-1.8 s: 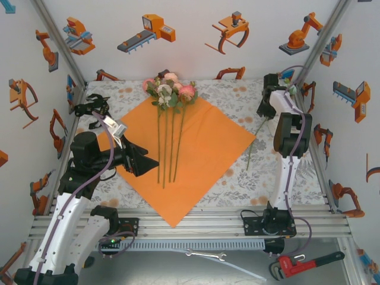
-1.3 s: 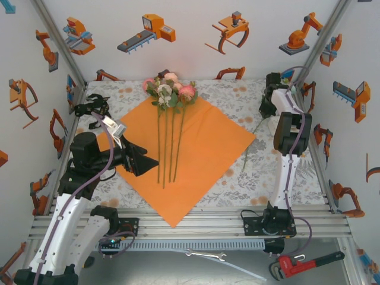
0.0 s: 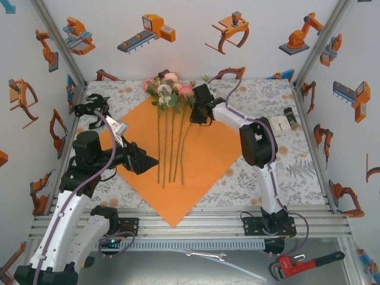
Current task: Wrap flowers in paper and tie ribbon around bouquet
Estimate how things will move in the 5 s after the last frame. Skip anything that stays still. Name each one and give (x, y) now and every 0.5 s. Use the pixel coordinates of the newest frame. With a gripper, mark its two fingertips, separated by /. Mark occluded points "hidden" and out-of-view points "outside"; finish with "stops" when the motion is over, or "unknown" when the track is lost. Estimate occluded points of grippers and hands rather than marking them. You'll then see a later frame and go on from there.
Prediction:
orange wrapping paper: (173, 145) (173, 145) (173, 145) (173, 145) (173, 145) (173, 144) (173, 143) (173, 141) (174, 140) (179, 138) (179, 138)
robot's left gripper: (142, 143)/(154, 150) (142, 143)/(154, 150) (119, 151)/(137, 144) (123, 185)/(132, 173) (132, 183)/(137, 176) (144, 178)/(144, 178) (144, 172)/(144, 172) (141, 173)/(141, 173) (134, 173)/(140, 159) (136, 150)/(155, 148) (167, 169)/(180, 183)
robot's right gripper: (195, 113)/(196, 113) (189, 109)/(195, 112) (209, 114)/(217, 117) (217, 147)/(225, 151) (217, 148)/(225, 152) (215, 146)/(224, 148) (200, 162)/(206, 153) (190, 189)/(192, 174) (187, 174)/(187, 174) (197, 163)/(197, 163) (203, 163)/(203, 163)

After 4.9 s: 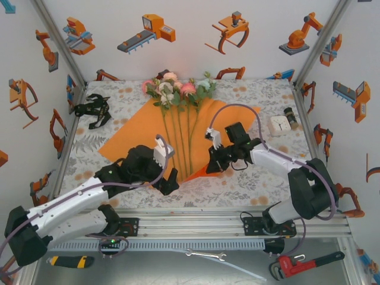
robot's left gripper: (167, 163)/(181, 177) (171, 173)/(174, 176) (169, 165)/(174, 168) (163, 159)/(175, 164) (168, 162)/(179, 166) (164, 159)/(176, 163) (172, 155)/(181, 157) (182, 162)/(186, 162) stops
robot's right gripper: (203, 163)/(203, 163) (203, 165)/(207, 163) (205, 162)/(207, 160) (214, 162)/(218, 161) (217, 151)/(226, 149) (198, 157)/(205, 157) (202, 156)/(209, 156) (206, 152)/(214, 152) (202, 159)/(209, 160) (228, 157)/(236, 160) (211, 157)/(218, 158)

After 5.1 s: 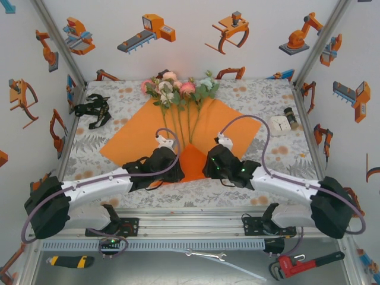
robot's left gripper: (178, 165)/(183, 165) (163, 170)/(168, 170) (158, 172)/(164, 171) (156, 166)/(165, 165) (173, 167)/(181, 167) (176, 161)/(184, 160) (123, 148)/(130, 142) (103, 167)/(111, 157) (116, 148)/(121, 141) (119, 146)/(126, 137) (105, 157)/(115, 147)
robot's right gripper: (205, 161)/(212, 162) (213, 163)/(219, 165) (226, 164)/(233, 167) (219, 154)/(227, 156) (197, 158)/(204, 158) (198, 159)/(206, 158) (186, 149)/(195, 147) stops

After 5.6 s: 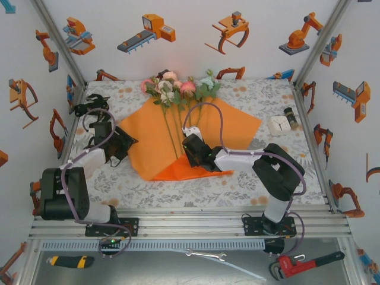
orange wrapping paper: (183, 134) (183, 133) (186, 132) (191, 131) (194, 130) (197, 130) (200, 130) stops
robot's left gripper: (123, 146)/(129, 136) (126, 156)/(132, 150) (142, 144)/(143, 143) (146, 140)/(147, 139) (150, 136)/(151, 135) (149, 127)/(159, 119) (131, 130)/(145, 123) (155, 125)/(160, 123) (153, 122)/(157, 120) (136, 110)/(140, 107) (133, 100)/(138, 96)
robot's right gripper: (189, 152)/(197, 148) (189, 151)/(197, 148) (189, 151)/(198, 148) (182, 153)/(190, 150) (165, 167)/(177, 162) (178, 161)/(178, 161) (189, 161)/(189, 161) (191, 159)/(199, 159) (175, 154)/(182, 153) (183, 164)/(186, 164) (184, 150)/(190, 150)

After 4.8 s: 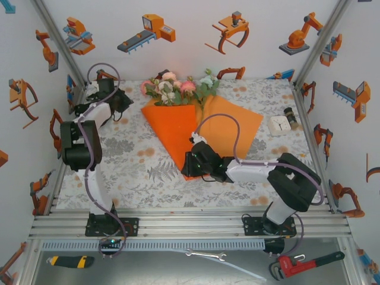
robot's left gripper: (124, 100)/(128, 95) (166, 133)/(171, 131) (191, 155)/(196, 155) stops
robot's right gripper: (182, 162)/(187, 162) (208, 136)/(216, 138) (244, 142)/(257, 151) (231, 139)/(240, 147) (240, 143)/(249, 153) (236, 153)/(244, 165) (229, 150)/(238, 158) (227, 152)/(239, 159) (249, 132)/(263, 142) (245, 121)/(257, 130) (240, 127)/(247, 137)

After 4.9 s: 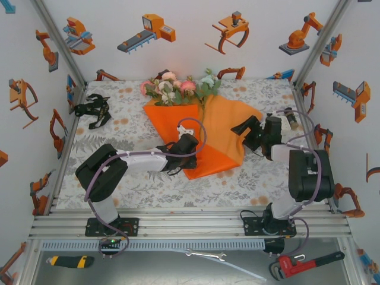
orange wrapping paper: (202, 129) (202, 129) (201, 128) (193, 125) (201, 127) (197, 126) (192, 126) (188, 126) (185, 127) stops
robot's left gripper: (192, 155)/(197, 155) (192, 155)/(197, 155) (193, 155)/(197, 155) (194, 155)/(199, 156) (195, 155)/(200, 155) (195, 154)/(200, 155) (192, 156)/(199, 156) (179, 156)/(186, 155) (178, 157)/(184, 156) (166, 156)/(172, 154) (162, 141)/(170, 136)
robot's right gripper: (240, 124)/(247, 134) (246, 136)/(250, 139) (250, 128)/(250, 128) (226, 115)/(232, 120) (219, 146)/(230, 150) (219, 151)/(221, 151) (210, 146)/(212, 145) (206, 150)/(207, 149) (191, 154)/(196, 153) (186, 159)/(195, 156) (187, 166)/(192, 164)

